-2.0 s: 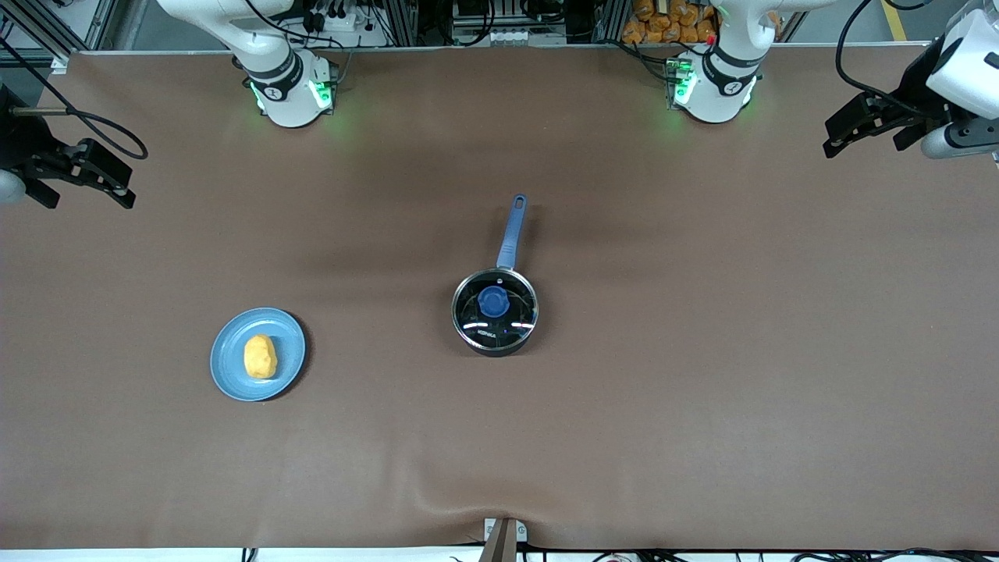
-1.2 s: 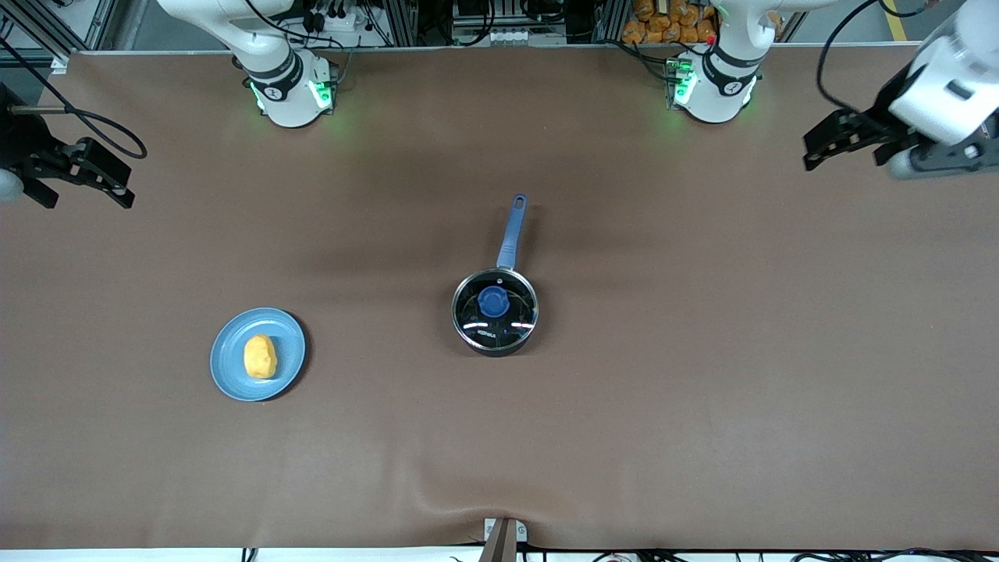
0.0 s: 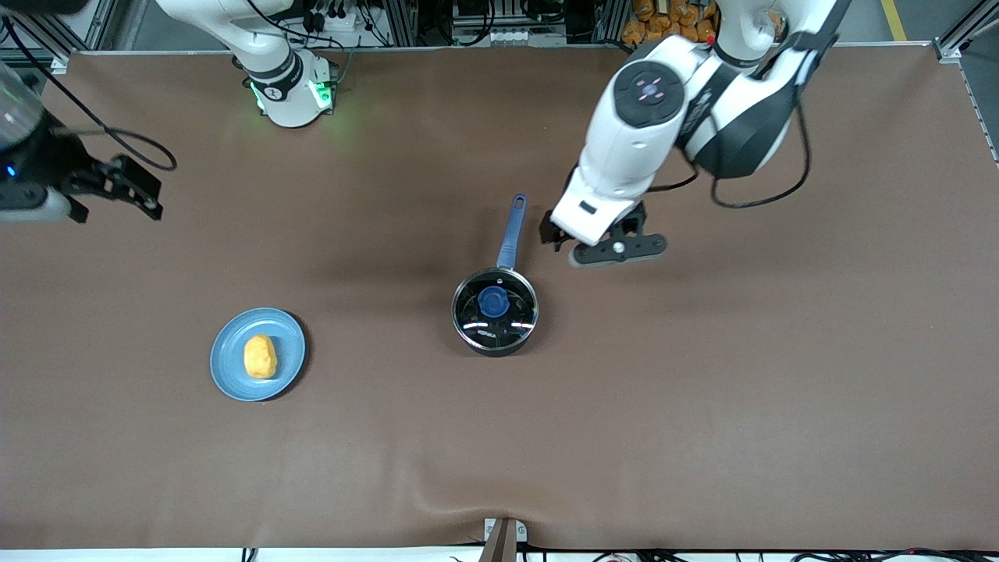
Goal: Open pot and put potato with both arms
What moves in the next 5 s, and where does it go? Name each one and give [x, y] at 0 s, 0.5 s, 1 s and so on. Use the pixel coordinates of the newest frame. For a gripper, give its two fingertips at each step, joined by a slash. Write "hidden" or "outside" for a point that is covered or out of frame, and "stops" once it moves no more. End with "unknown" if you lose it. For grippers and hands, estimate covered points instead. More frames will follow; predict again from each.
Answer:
glass lid with blue knob: [495, 309] [495, 309] [495, 309] [495, 309] [495, 309] [495, 309] [495, 309] [495, 309] [496, 311] [507, 320] [583, 321]
yellow potato: [261, 357] [261, 357] [261, 357] [261, 357] [261, 357] [261, 357] [259, 357] [240, 346] [197, 303] [155, 266] [252, 282]
robot's left gripper: [556, 247]/[608, 240] [501, 275]/[549, 266] [480, 291]/[526, 281] [472, 303]/[517, 294] [474, 305]/[517, 295] [473, 303]/[516, 294] [474, 303]/[513, 296] [477, 306]/[510, 299] [478, 306]/[506, 302] [489, 316]/[519, 310] [552, 322]/[586, 315]
robot's right gripper: [91, 219]/[159, 216] [149, 289]/[205, 288] [185, 327]/[231, 330] [221, 351]/[263, 352] [237, 355]/[277, 354] [242, 357]/[282, 357] [251, 359]/[276, 358] [231, 345]/[257, 344] [189, 302]/[220, 299] [151, 264]/[186, 262] [201, 267]/[235, 266]

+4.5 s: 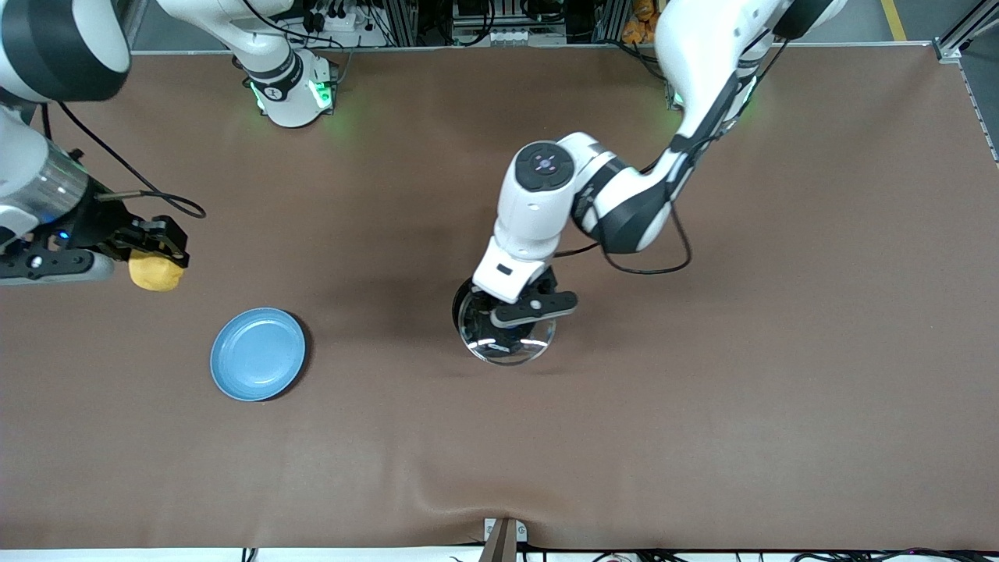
glass lid with blue knob: [507, 320] [584, 321] [662, 321] [735, 322] stops
yellow potato: [155, 265] [254, 282] [353, 299] [450, 315] [482, 316] [490, 317] stops
robot's left gripper: [490, 316]/[520, 310] [553, 322]/[587, 315] [645, 324]/[679, 319] [728, 319]/[759, 317] [728, 319]/[756, 319] [725, 318]/[751, 320] [723, 319]/[749, 321] [721, 320]/[752, 321] [725, 323]/[765, 324] [747, 335]/[790, 335] [780, 323]/[830, 325]
robot's right gripper: [150, 264]/[185, 262] [203, 267]/[237, 267] [348, 289]/[379, 290] [439, 312]/[467, 313] [469, 312]/[495, 312] [478, 315]/[502, 315] [484, 317]/[508, 317] [477, 318]/[516, 318] [471, 313]/[515, 314] [392, 272]/[445, 276] [246, 203]/[308, 207]

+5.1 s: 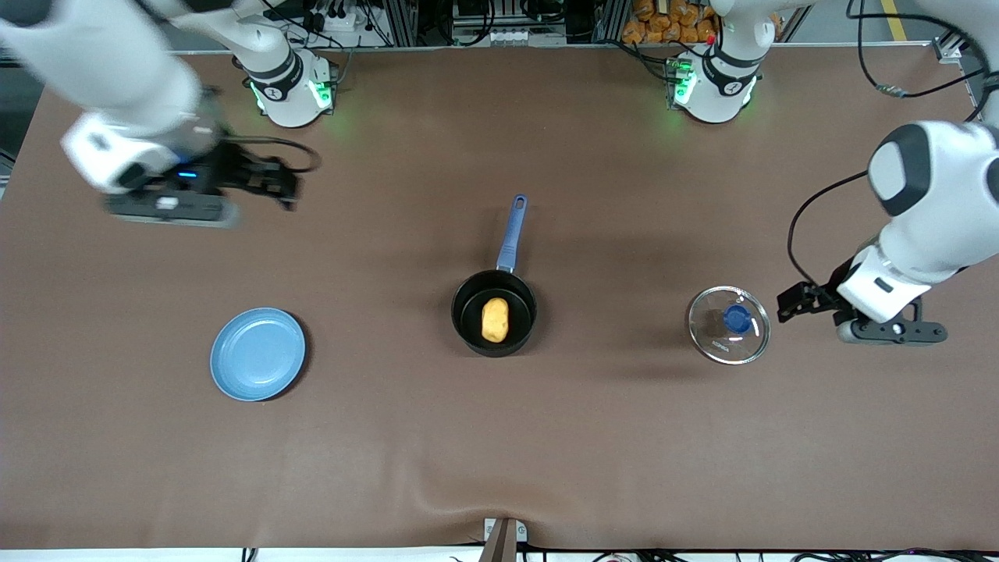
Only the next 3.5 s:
robot's left gripper: [782, 320]/[833, 322] [812, 293]/[870, 299] [821, 231]/[886, 234] [827, 187]/[893, 189] [824, 161]/[891, 164] [826, 158]/[893, 159] [844, 157]/[912, 156] [843, 156]/[910, 155]
robot's right gripper: [228, 201]/[291, 204] [74, 197]/[141, 196] [81, 217]/[146, 216] stops

